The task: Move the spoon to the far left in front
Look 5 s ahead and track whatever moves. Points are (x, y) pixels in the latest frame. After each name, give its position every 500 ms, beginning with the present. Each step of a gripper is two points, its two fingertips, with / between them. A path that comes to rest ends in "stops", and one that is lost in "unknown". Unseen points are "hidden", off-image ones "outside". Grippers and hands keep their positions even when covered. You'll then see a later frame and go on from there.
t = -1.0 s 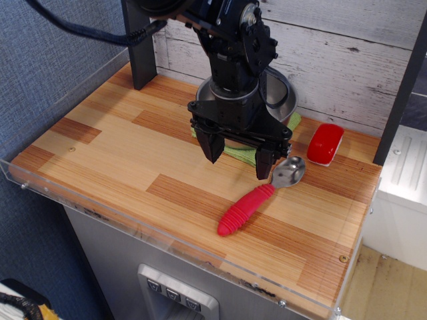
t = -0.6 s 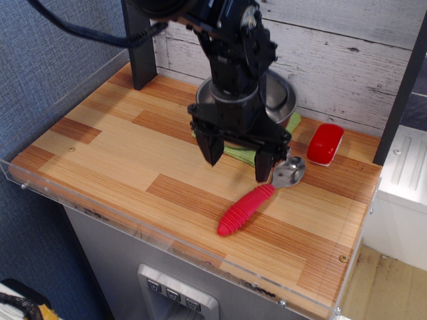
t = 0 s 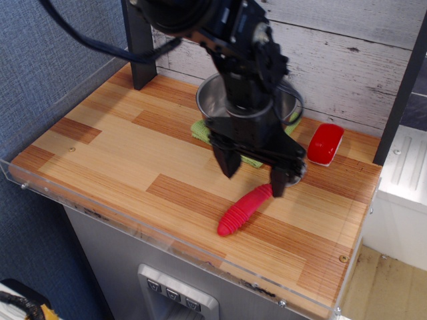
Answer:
spoon with red handle: (262, 194) (263, 195) (270, 199) (272, 189) (289, 137) (187, 91) (149, 97) (127, 116) (113, 136) (116, 138) (118, 138)
black robot gripper: (230, 177)/(277, 196) (244, 198)/(285, 219) (249, 203)/(271, 217) (252, 193)/(274, 207) (266, 144)/(290, 158) (163, 98)/(189, 109) (127, 103)/(151, 113) (109, 121)/(130, 130) (98, 141)/(117, 148) (100, 143)/(119, 151) (101, 138)/(125, 147)

